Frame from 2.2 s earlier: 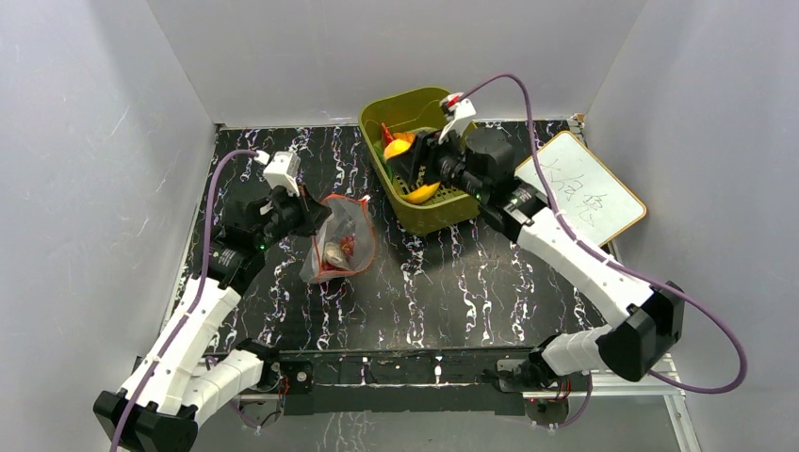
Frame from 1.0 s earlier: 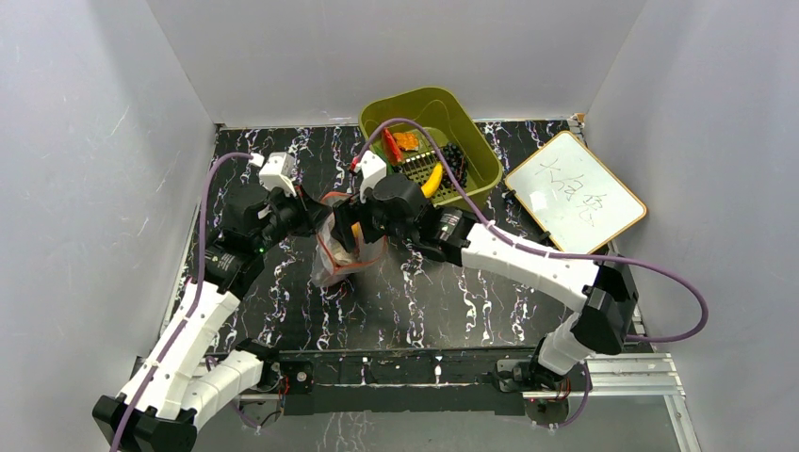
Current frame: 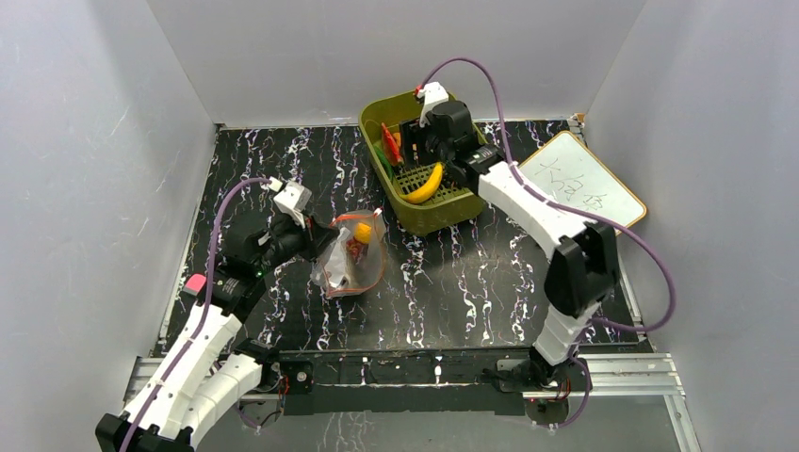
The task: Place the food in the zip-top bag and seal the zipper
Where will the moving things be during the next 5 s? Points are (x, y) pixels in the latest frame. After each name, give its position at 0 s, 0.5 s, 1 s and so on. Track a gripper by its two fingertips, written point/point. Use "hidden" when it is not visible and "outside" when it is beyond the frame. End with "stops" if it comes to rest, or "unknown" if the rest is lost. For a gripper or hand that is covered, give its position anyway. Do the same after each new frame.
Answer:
watermelon slice: (391, 144) (390, 144) (389, 144) (388, 144) (390, 143) (393, 144) (396, 147) (396, 147) (397, 147) (399, 147) (407, 135)
robot's right gripper: (402, 151)/(422, 143) (400, 138)/(417, 133) (398, 144)/(416, 136) (398, 146)/(423, 136) (406, 148)/(420, 142) (411, 148)/(418, 145) (419, 138)/(421, 137) (407, 138)/(418, 133) (392, 145)/(405, 139) (395, 144)/(398, 143) (405, 125)/(408, 124)

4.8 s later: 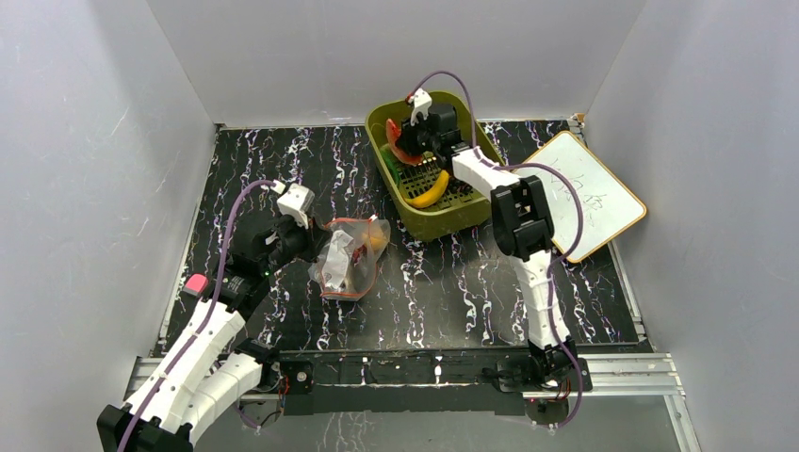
clear zip-top bag with red zipper: (348, 257) (344, 245) (336, 226) (315, 215) (319, 237) (329, 242) (334, 242) (335, 243) (333, 252) stops
round yellow-orange fruit: (373, 237) (367, 233) (356, 221) (329, 200) (332, 212) hidden (333, 218) (338, 223) (347, 231) (352, 239) (354, 242)
watermelon slice: (402, 144) (414, 128) (406, 147) (358, 211) (339, 240) (334, 242) (333, 236) (334, 237) (343, 244) (347, 251) (350, 254)
grey toy fish: (337, 270) (331, 263) (328, 246) (308, 231) (308, 253) (313, 259) (317, 263) (317, 263) (325, 270) (330, 276) (332, 279)
robot's left gripper: (331, 232)/(331, 232) (331, 216)/(331, 216) (318, 185)/(318, 185) (304, 187)/(304, 187) (316, 207)/(316, 207) (328, 216)/(328, 216) (328, 215)/(328, 215) (328, 215)/(328, 215) (329, 227)/(329, 227) (334, 233)/(334, 233) (334, 233)/(334, 233)
robot's right gripper: (398, 140)/(401, 138) (414, 121)/(417, 119) (394, 150)/(397, 150) (345, 216)/(348, 216) (333, 251)/(337, 251) (325, 238)/(330, 238) (343, 219)/(358, 217) (381, 172)/(399, 166) (396, 155)/(415, 147) (399, 145)/(427, 136) (399, 158)/(425, 148)

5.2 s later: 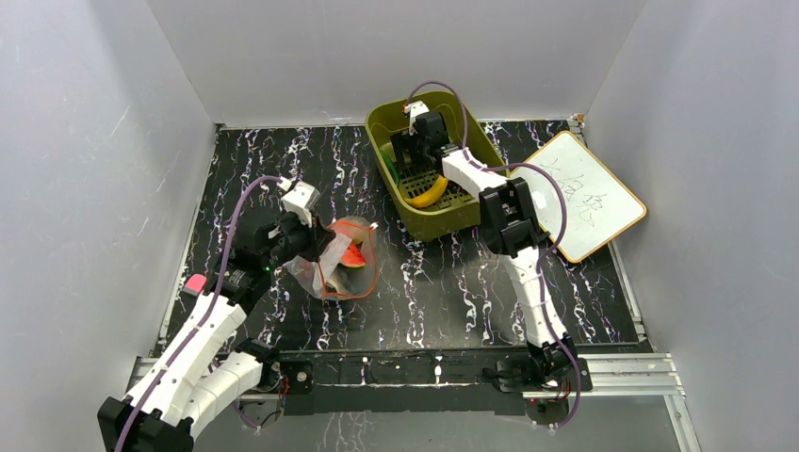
clear zip-top bag with red zipper: (335, 258) (335, 258) (335, 258) (337, 253) (340, 247) (342, 241) (345, 236) (343, 240) (346, 240) (347, 239) (341, 233)
round yellow-orange fruit: (355, 242) (355, 242) (355, 242) hidden hidden hidden hidden hidden hidden hidden (364, 221)
watermelon slice: (351, 255) (352, 256) (352, 256) (354, 252) (355, 248) (357, 244) (358, 240) (355, 235) (356, 235) (357, 234) (351, 229)
lumpy orange food piece: (408, 144) (407, 146) (403, 147) (393, 164) (382, 183) (371, 202) (359, 229) (354, 250) (352, 254) (350, 253) (341, 247)
grey toy fish: (332, 280) (332, 280) (332, 280) (333, 274) (335, 268) (336, 262) (337, 257) (337, 262) (339, 264) (340, 264) (333, 258)
robot's left gripper: (334, 233)/(334, 233) (334, 235)/(334, 235) (334, 235)/(334, 235) (334, 234)/(334, 234) (333, 233)/(333, 233) (334, 216)/(334, 216) (331, 203)/(331, 203) (335, 205)/(335, 205) (338, 209)/(338, 209) (335, 207)/(335, 207) (333, 199)/(333, 199)
robot's right gripper: (399, 158)/(425, 148) (398, 150)/(422, 140) (402, 152)/(418, 145) (406, 149)/(420, 142) (421, 146)/(436, 140) (421, 148)/(438, 140) (380, 200)/(395, 185) (359, 254)/(369, 235) (355, 260)/(373, 232) (355, 240)/(377, 212) (382, 204)/(409, 182)

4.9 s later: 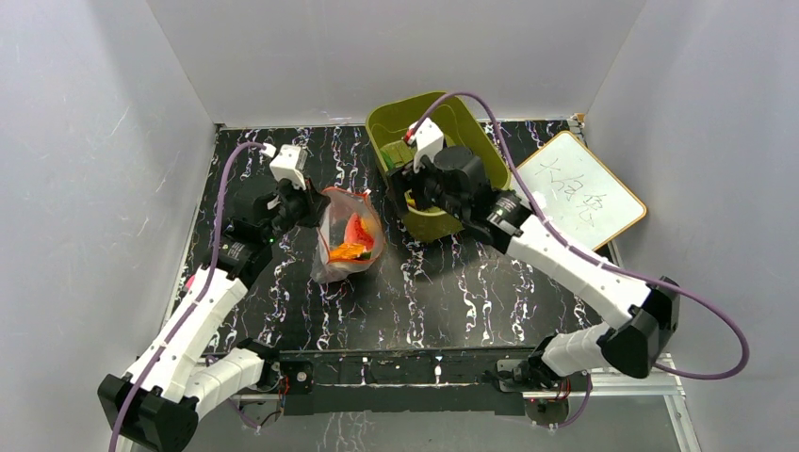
clear zip-top bag with red zipper: (347, 236) (319, 222) (321, 226) (325, 231) (325, 231) (326, 232) (328, 235) (332, 236) (333, 236) (335, 233) (343, 229)
round yellow-orange fruit: (367, 225) (351, 208) (351, 210) (354, 213) (355, 215) (355, 218) (357, 221) (362, 224) (363, 224) (366, 223) (372, 214)
watermelon slice: (357, 232) (331, 219) (333, 221) (336, 226) (336, 227) (336, 230) (337, 234) (342, 236) (343, 235) (347, 233) (354, 228)
lumpy orange food piece: (348, 251) (316, 234) (320, 238) (325, 243) (324, 244) (322, 246) (324, 250) (327, 252) (328, 252) (333, 249) (341, 243)
bunch of dark grapes: hidden hidden hidden (461, 171) (461, 171) (461, 171) (461, 172) (458, 173) (454, 171) (433, 167) (410, 161)
grey toy fish: (340, 262) (310, 244) (315, 248) (321, 253) (320, 254) (318, 256) (319, 260) (322, 262) (323, 262) (327, 259) (335, 254)
robot's left gripper: (328, 198)/(328, 198) (309, 182)/(309, 182) (312, 195)/(312, 195) (314, 197)/(314, 197) (313, 197)/(313, 197) (313, 197)/(313, 197) (313, 198)/(313, 198) (315, 200)/(315, 200) (316, 198)/(316, 198) (323, 195)/(323, 195) (327, 190)/(327, 190)
robot's right gripper: (388, 192)/(415, 174) (406, 170)/(427, 163) (445, 157)/(457, 154) (453, 151)/(465, 148) (449, 159)/(463, 154) (450, 158)/(459, 155) (451, 156)/(451, 156) (451, 152)/(451, 152) (446, 150)/(446, 150) (425, 136)/(425, 136) (401, 126)/(401, 126)

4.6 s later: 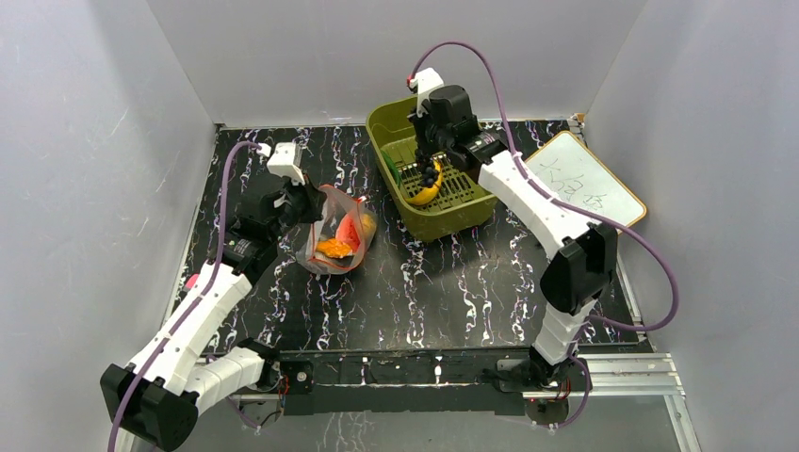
clear zip-top bag with red zipper: (336, 232) (346, 227) (343, 226) (350, 225) (348, 227) (347, 228) (350, 233) (352, 242) (351, 250) stops
round yellow-orange fruit: (367, 222) (373, 211) (372, 214) hidden (372, 221) (375, 219) (379, 221) (381, 225) (384, 234) (386, 240) (387, 241)
watermelon slice: (348, 232) (356, 226) (355, 229) (363, 229) (360, 232) (357, 234) (360, 239) (364, 244) stops
lumpy orange food piece: (335, 248) (343, 241) (341, 237) (344, 235) (345, 234) (345, 234) (349, 238) (352, 243) (348, 249) stops
bunch of dark grapes: (427, 166) (405, 160) (359, 182) (352, 211) (348, 225) (351, 228) (357, 234) (359, 244) (354, 255) (350, 261) (350, 263)
grey toy fish: (328, 258) (337, 252) (335, 251) hidden hidden hidden hidden hidden hidden (333, 275) (334, 275)
robot's left gripper: (324, 194)/(324, 194) (328, 190)/(328, 190) (330, 187)/(330, 187) (337, 186)/(337, 186) (339, 186)/(339, 186) (334, 186)/(334, 186) (335, 196)/(335, 196) (332, 211)/(332, 211) (327, 220)/(327, 220) stops
robot's right gripper: (419, 135)/(419, 135) (397, 127)/(397, 127) (366, 156)/(366, 156) (353, 196)/(353, 196) (355, 210)/(359, 208) (356, 193)/(373, 181) (400, 170)/(418, 162) (423, 176)/(446, 168) (418, 204)/(444, 192) (439, 195)/(446, 191) (444, 170)/(445, 169)

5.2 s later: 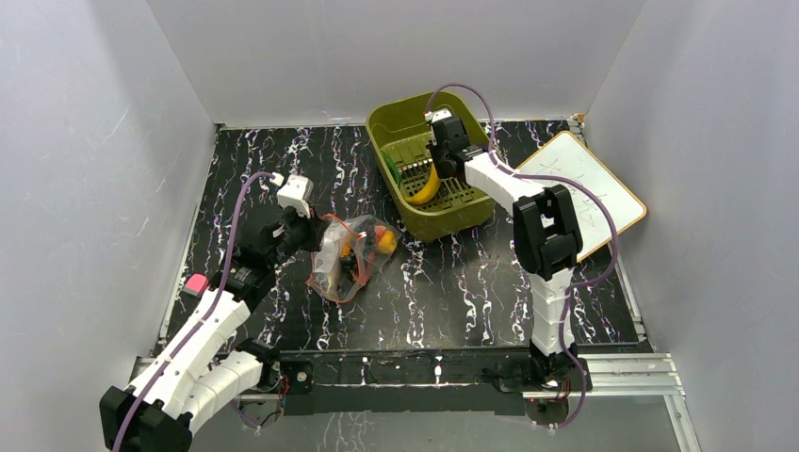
yellow banana: (428, 187) (428, 187) (428, 187) (428, 187) (430, 187) (430, 185) (419, 179) (404, 180) (377, 208) (366, 226) (364, 246)
robot's left gripper: (327, 221)/(327, 221) (327, 221)/(327, 221) (329, 224)/(329, 224) (329, 223)/(329, 223) (327, 221)/(327, 221) (327, 221)/(327, 221) (332, 208)/(332, 208) (340, 206)/(340, 206) (343, 205)/(343, 205) (347, 206)/(347, 206) (349, 210)/(349, 210)
robot's right gripper: (444, 169)/(445, 168) (438, 161)/(451, 158) (429, 153)/(443, 150) (427, 166)/(441, 164) (432, 171)/(439, 170) (431, 149)/(438, 148) (432, 145)/(440, 144) (410, 135)/(417, 131) (367, 170)/(373, 162) (350, 190)/(355, 181) (343, 219)/(347, 210)

